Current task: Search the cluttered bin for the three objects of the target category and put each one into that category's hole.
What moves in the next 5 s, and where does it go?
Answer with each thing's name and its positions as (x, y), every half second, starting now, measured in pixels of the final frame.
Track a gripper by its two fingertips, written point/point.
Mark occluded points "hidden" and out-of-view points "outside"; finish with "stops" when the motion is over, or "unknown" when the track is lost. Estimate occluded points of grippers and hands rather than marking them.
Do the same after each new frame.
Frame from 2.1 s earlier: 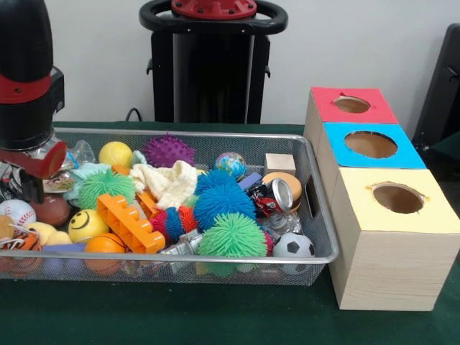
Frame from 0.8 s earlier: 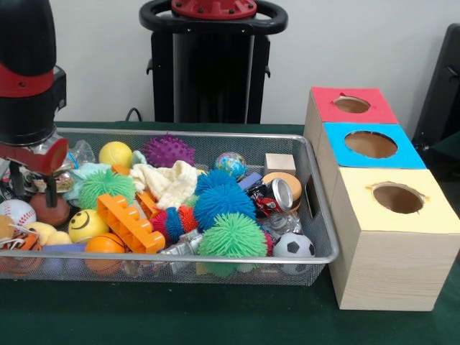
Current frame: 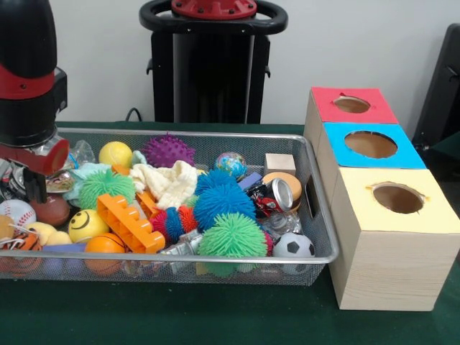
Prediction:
mint green cloth: (93, 178) (93, 178) (92, 178) (94, 179) (99, 180) (113, 178) (136, 174) (152, 170) (163, 165) (169, 160) (167, 158)
green spiky ball with eyes: (107, 192) (107, 192) (107, 192) (107, 192) (111, 192) (122, 191) (137, 191) (145, 192) (153, 191) stops
orange building block: (138, 193) (138, 193) (138, 193) (138, 193) (142, 193) (150, 190) (162, 183) (171, 177) (184, 173) (192, 171) (193, 169)
yellow tennis ball: (116, 157) (116, 157) (116, 157) (117, 157) (121, 158) (127, 156) (137, 156) (142, 156) hidden (142, 155) (132, 156)
brown toy football: (50, 209) (50, 209) (50, 209) (48, 207) (54, 208) (65, 206) (75, 201) stops
cream cloth: (167, 183) (167, 183) (167, 183) (167, 183) (169, 183) (177, 182) (188, 180) (196, 178) (202, 176) (206, 174) (206, 174)
gripper: (35, 200)/(35, 200) (45, 195)/(45, 195) (47, 189)/(47, 189) (51, 191)/(51, 191) (56, 202)/(56, 202) (84, 200)/(84, 200) (107, 199)/(107, 199) (128, 195)/(128, 195) (148, 184)/(148, 184) (162, 175)/(162, 175) (159, 171)/(159, 171)

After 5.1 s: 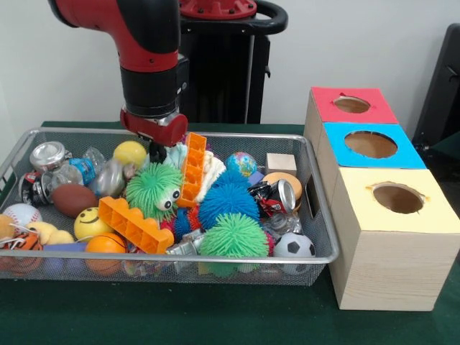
mint green cloth: (166, 158) (163, 158) (159, 156) (136, 160) stops
orange building block: (193, 169) (190, 170) (188, 170) (177, 171) stops
gripper: (158, 172)/(158, 172) (157, 172)/(157, 172) (169, 159)/(169, 159) (180, 147)/(180, 147) (148, 167)/(148, 167) (57, 215)/(57, 215) (17, 236)/(17, 236) (35, 224)/(35, 224) (36, 225)/(36, 225) (35, 232)/(35, 232) (32, 237)/(32, 237)

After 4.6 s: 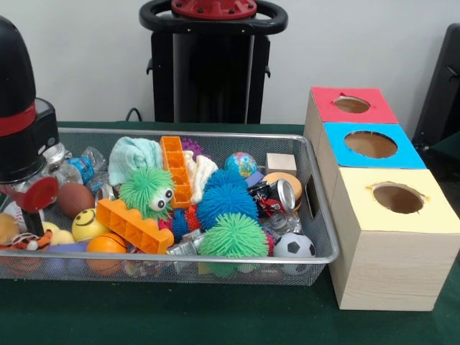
mint green cloth: (136, 160) (136, 160) (135, 161) (136, 161) (128, 167) (120, 177) (119, 181) stops
long orange building block: (134, 227) (134, 227) (137, 226) (145, 227) (153, 230) stops
green spiky ball with eyes: (147, 193) (147, 193) (148, 193) (150, 194) (160, 191) (166, 195) (168, 200) stops
orange building block: (176, 171) (176, 171) (176, 171) (177, 172) (185, 175) (171, 175) (158, 172) stops
yellow smiley ball: (91, 227) (91, 227) (100, 226) (111, 226) (104, 225) (98, 225) stops
gripper: (34, 232)/(34, 232) (34, 236)/(34, 236) (84, 211)/(84, 211) (113, 209)/(113, 209) (141, 199)/(141, 199) (179, 154)/(179, 154) (170, 136)/(170, 136) (157, 147)/(141, 135) (129, 165)/(112, 151) (141, 169)/(125, 155) (136, 190)/(120, 176)

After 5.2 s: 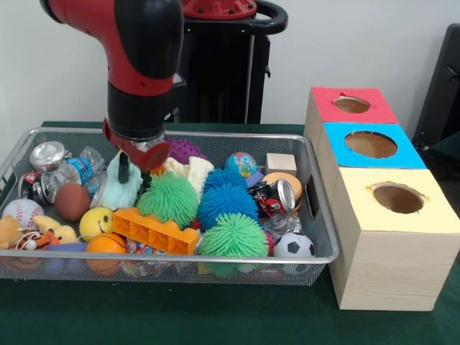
mint green cloth: (120, 183) (128, 178) (127, 177) (106, 177) (54, 178) (50, 173) (47, 170) (38, 157) (33, 128) (36, 120) (45, 117)
green spiky ball with eyes: (168, 200) (166, 194) (161, 193) (159, 193) (155, 194) (149, 192) stops
orange building block: (158, 175) (158, 178) (155, 177) (149, 173) (134, 183) (126, 186) stops
yellow tennis ball: hidden hidden (130, 161) (128, 164) (118, 164) (96, 163) stops
brown toy football: (72, 201) (67, 203) (63, 204) (53, 207) stops
gripper: (138, 195)/(122, 181) (144, 188)/(128, 173) (135, 180)/(135, 180) (86, 184)/(86, 184) outside outside outside outside outside outside (7, 61)/(7, 61)

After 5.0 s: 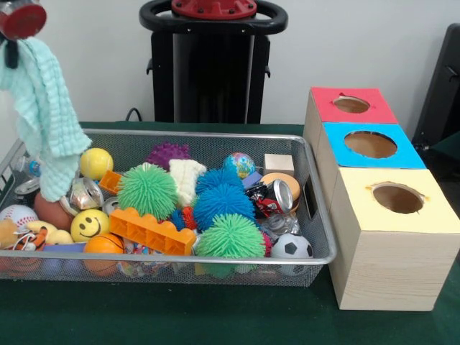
mint green cloth: (45, 117) (69, 133) (88, 159) stops
long orange building block: (152, 232) (152, 232) (152, 232) (152, 232) (152, 232) (152, 232) (152, 232) (153, 232) (162, 229) (179, 220) (190, 210)
green spiky ball: (231, 244) (231, 244) (231, 244) (231, 244) (231, 244) (231, 244) (232, 244) (232, 244) (233, 244) (241, 243) (247, 242)
gripper: (7, 61)/(7, 61) (43, 92)/(42, 91) (62, 116)/(43, 100) (57, 122)/(37, 106) (38, 146)/(18, 131) (72, 213)/(51, 199) (109, 249)/(88, 236) (120, 251)/(98, 237) (152, 244)/(131, 231) (189, 233)/(168, 220) (200, 225)/(180, 212)

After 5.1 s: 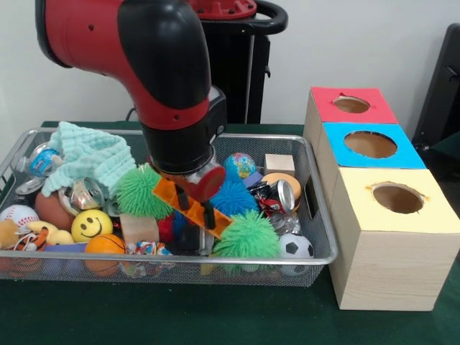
long orange building block: (193, 208) (231, 191) (259, 172) (230, 178) (202, 192) (195, 204) stops
blue spiky ball: (230, 202) (234, 208) (248, 197) (241, 203) (234, 208) stops
gripper: (207, 220)/(187, 207) (249, 198)/(232, 184) (267, 182)/(253, 167) (234, 182)/(219, 166) (187, 176)/(173, 160) (145, 182)/(132, 165) (104, 214)/(93, 196) (118, 226)/(107, 208) (130, 227)/(118, 209) (131, 247)/(118, 230) (136, 255)/(124, 238)

